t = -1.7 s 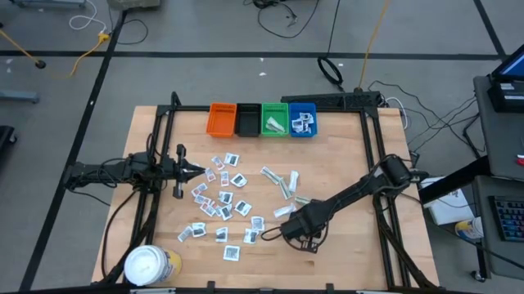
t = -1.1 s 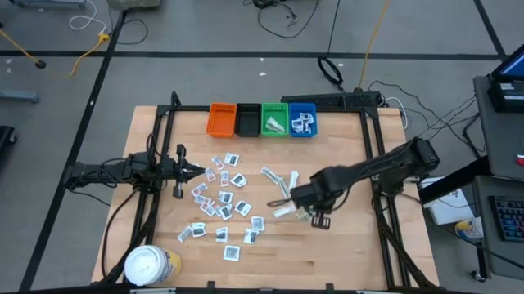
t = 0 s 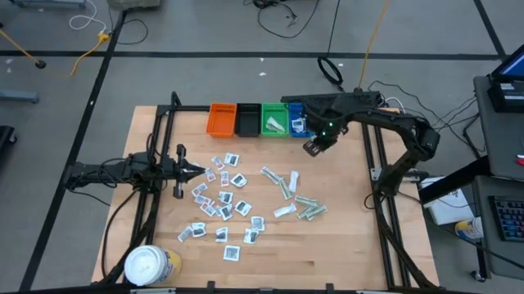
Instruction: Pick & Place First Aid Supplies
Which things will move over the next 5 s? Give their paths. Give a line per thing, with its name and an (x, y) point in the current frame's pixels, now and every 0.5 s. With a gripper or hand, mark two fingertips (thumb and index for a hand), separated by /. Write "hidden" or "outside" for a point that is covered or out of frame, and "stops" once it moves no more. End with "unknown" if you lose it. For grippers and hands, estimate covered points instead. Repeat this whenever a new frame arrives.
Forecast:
robot's right gripper: (320, 148)/(320, 148) (292, 129)/(292, 129) (278, 122)/(278, 122) (275, 122)/(279, 120) (284, 128)/(288, 123) (286, 137)/(289, 131) (295, 167)/(298, 160) (311, 192)/(313, 184) (302, 203)/(304, 195) (303, 203)/(305, 195) (305, 194)/(305, 193)

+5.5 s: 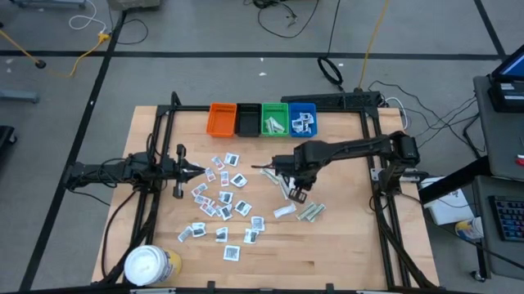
wrapped bandage strip: (300, 188) hidden (304, 139) (284, 122) (277, 118) (275, 122) stops
human hand: outside outside outside (290, 281)/(314, 280) (283, 274)/(305, 273) (274, 273)/(292, 269) (276, 279)/(295, 275) outside outside outside outside
robot's right gripper: (304, 183)/(305, 183) (299, 160)/(299, 160) (302, 138)/(302, 138) (287, 120)/(287, 120) (277, 115)/(277, 115) (275, 122)/(275, 122) (272, 124)/(276, 120) (283, 129)/(288, 123) (282, 151)/(285, 143) (301, 193)/(299, 184) (329, 205)/(324, 197)

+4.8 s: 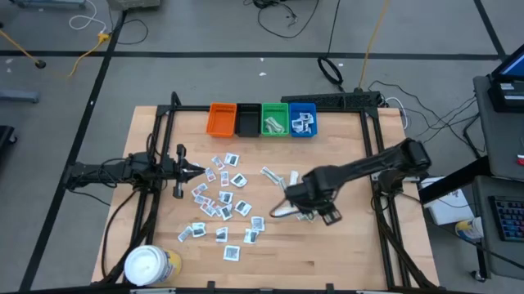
wrapped bandage strip: (306, 212) hidden hidden hidden hidden hidden hidden (297, 132) (282, 122) stops
robot's right gripper: (321, 206)/(317, 198) (323, 209)/(318, 201) (322, 213)/(318, 205) (320, 208)/(320, 208) (311, 203)/(311, 202) (305, 190)/(305, 190) (304, 159)/(304, 159) (299, 138)/(299, 138) (277, 115)/(277, 115) (276, 124)/(276, 124) (273, 125)/(278, 123)

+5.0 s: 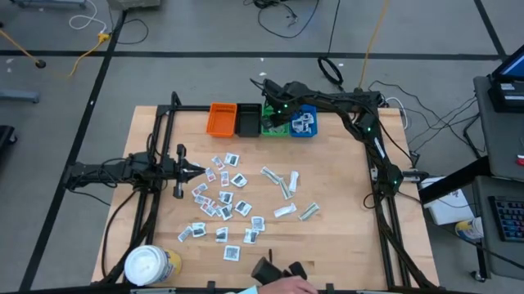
robot's right gripper: (273, 125)/(278, 123) (281, 131)/(284, 125) (286, 144)/(285, 137) (291, 178)/(287, 171) (311, 203)/(304, 197) (314, 211)/(308, 205) (316, 210)/(312, 206) (312, 201)/(312, 201) (311, 201)/(311, 201) (302, 181)/(302, 181) (299, 149)/(299, 149)

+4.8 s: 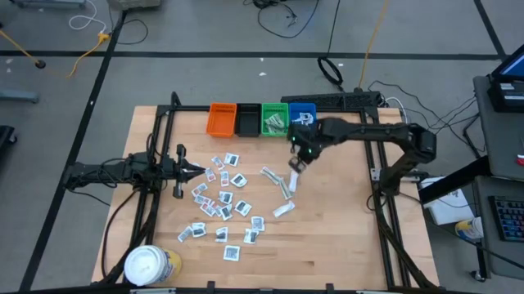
robot's right gripper: (300, 159)/(300, 159) (287, 133)/(287, 133) (274, 118)/(274, 118) (274, 123)/(275, 122) (272, 123)/(278, 118) (280, 131)/(277, 124) (281, 145)/(276, 139) (291, 169)/(284, 164) (296, 176)/(289, 172) (294, 180)/(287, 176) (292, 178)/(292, 178)

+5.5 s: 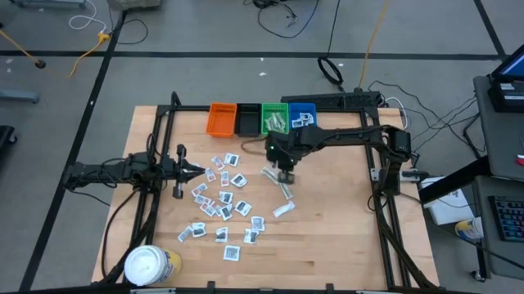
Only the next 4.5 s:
white wrapped bandage strip: hidden (281, 150) (278, 140) (276, 130) (274, 122) stops
robot's right gripper: (278, 166)/(278, 166) (275, 148)/(275, 148) (274, 108)/(274, 108) (272, 112)/(272, 112) (270, 116)/(273, 116) (272, 118)/(277, 118) (286, 148)/(290, 147) (281, 166)/(285, 164) (281, 184)/(285, 181) (282, 191)/(286, 188)

